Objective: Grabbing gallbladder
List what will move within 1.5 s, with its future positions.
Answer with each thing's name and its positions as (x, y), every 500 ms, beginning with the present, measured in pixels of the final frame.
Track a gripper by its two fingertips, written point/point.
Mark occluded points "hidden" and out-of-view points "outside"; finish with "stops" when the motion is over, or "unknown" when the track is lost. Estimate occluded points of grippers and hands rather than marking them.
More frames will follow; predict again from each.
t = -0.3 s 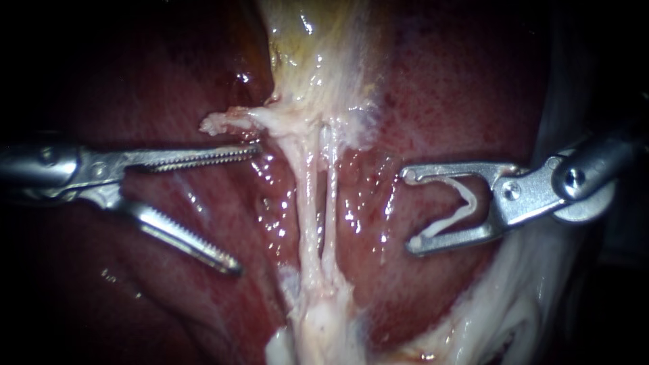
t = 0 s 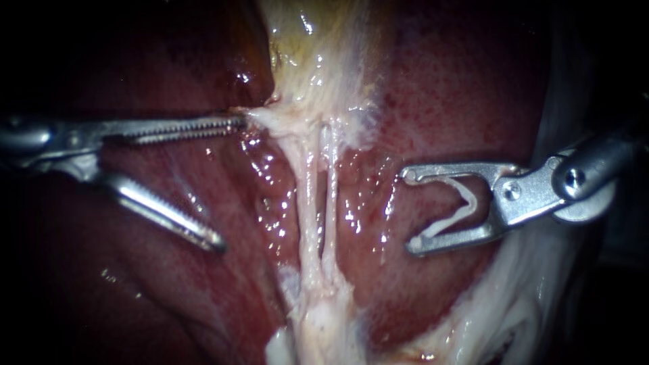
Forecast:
left gripper: (248, 121)/(224, 248) (271, 95)/(255, 192) (269, 116)/(266, 142) (253, 100)/(254, 111)

